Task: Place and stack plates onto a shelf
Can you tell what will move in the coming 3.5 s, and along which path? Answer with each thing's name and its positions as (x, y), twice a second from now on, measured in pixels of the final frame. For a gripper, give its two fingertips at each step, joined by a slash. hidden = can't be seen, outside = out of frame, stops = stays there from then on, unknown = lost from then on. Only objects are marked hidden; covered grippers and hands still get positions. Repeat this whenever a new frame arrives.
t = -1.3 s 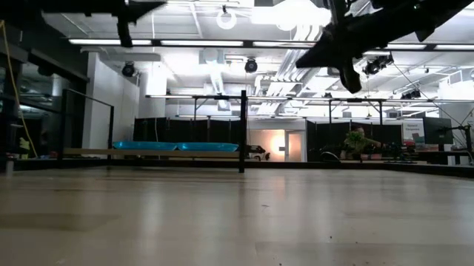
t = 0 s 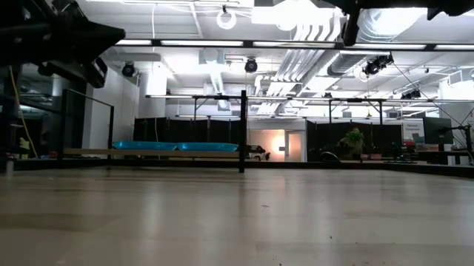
robot's right gripper: outside (348, 15)/(348, 15) (367, 44)/(367, 44) (367, 72)/(367, 72) (368, 77)/(368, 77) stops

